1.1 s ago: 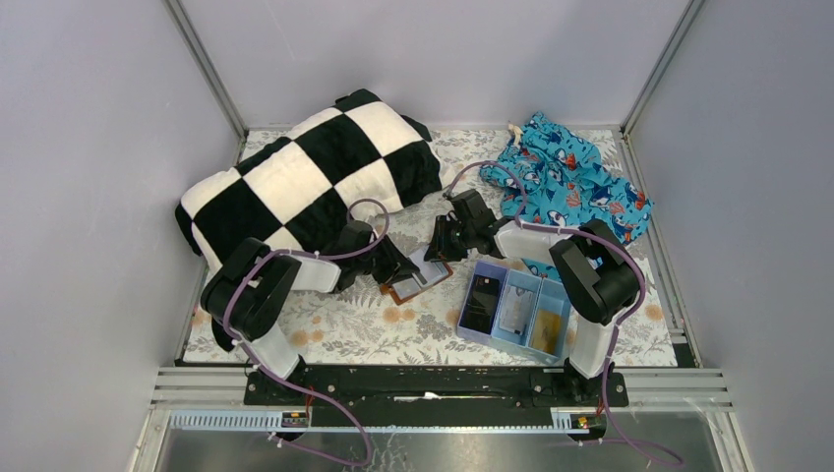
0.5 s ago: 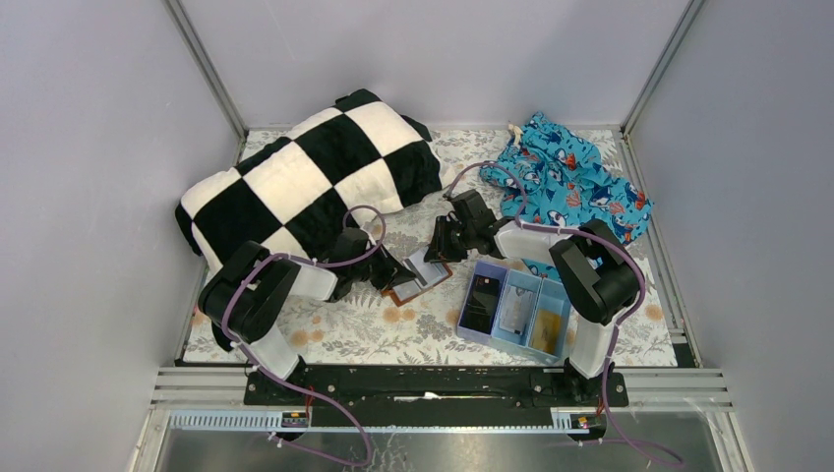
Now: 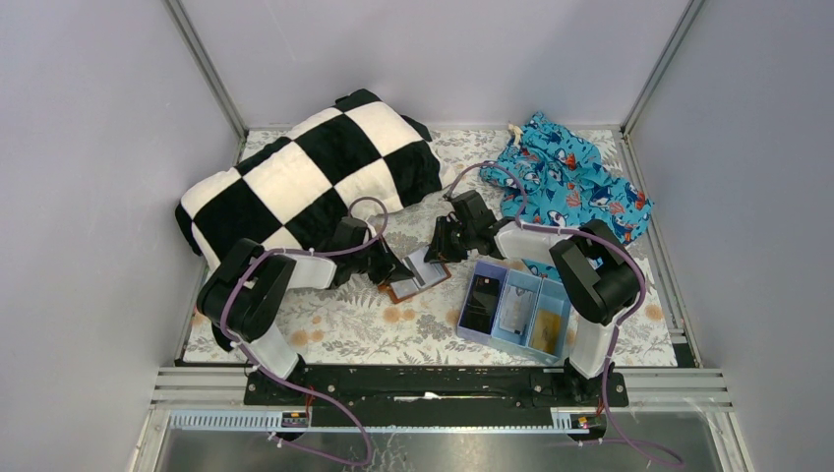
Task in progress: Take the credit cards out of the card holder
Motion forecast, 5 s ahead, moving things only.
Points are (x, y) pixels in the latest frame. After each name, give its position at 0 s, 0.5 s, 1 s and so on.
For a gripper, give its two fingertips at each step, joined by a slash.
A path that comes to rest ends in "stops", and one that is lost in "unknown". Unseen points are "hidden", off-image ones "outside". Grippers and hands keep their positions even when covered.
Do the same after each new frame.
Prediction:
silver credit card with black stripe: (421, 271) (416, 272) (411, 275) (408, 275) (408, 270) (411, 268) (414, 266) (417, 262) (458, 256) (509, 268) (519, 300)
robot's left gripper: (413, 275)/(413, 275) (407, 280)/(407, 280) (402, 284)/(402, 284) (399, 282)/(399, 282) (399, 274)/(399, 274) (401, 270)/(401, 270) (405, 271)/(405, 271) (405, 267)/(405, 267) (374, 239)/(385, 233) (367, 232)/(380, 225) (368, 234)/(380, 226)
robot's right gripper: (425, 258)/(430, 258) (425, 259)/(431, 259) (427, 260)/(434, 261) (418, 257)/(432, 258) (408, 270)/(421, 269) (403, 271)/(420, 272) (407, 261)/(418, 266) (414, 259)/(414, 259) (448, 230)/(448, 230) (536, 263)/(536, 263) (536, 291)/(536, 291)

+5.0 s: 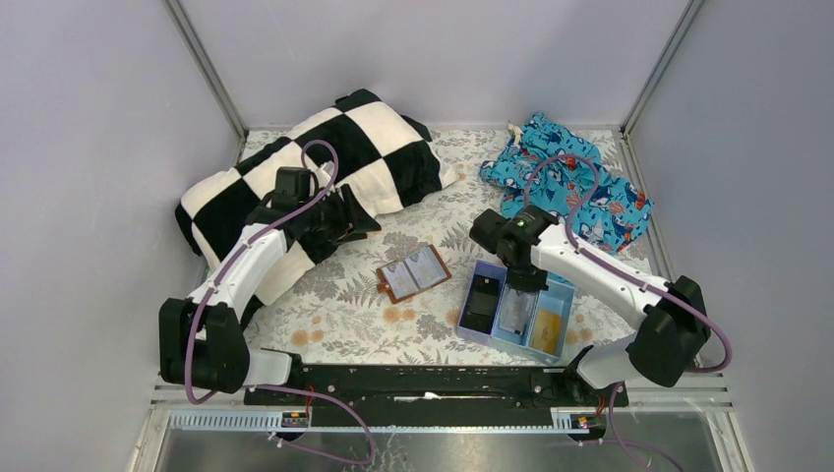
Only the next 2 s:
robot's left gripper: (368, 234)/(380, 226) (368, 235)/(380, 227) (366, 237)/(379, 229) (328, 177)/(347, 172) (245, 186)/(269, 175)
robot's right gripper: (535, 291)/(535, 291) (529, 301)/(529, 301) (500, 285)/(522, 288) (498, 154)/(546, 161) (543, 179)/(589, 195)

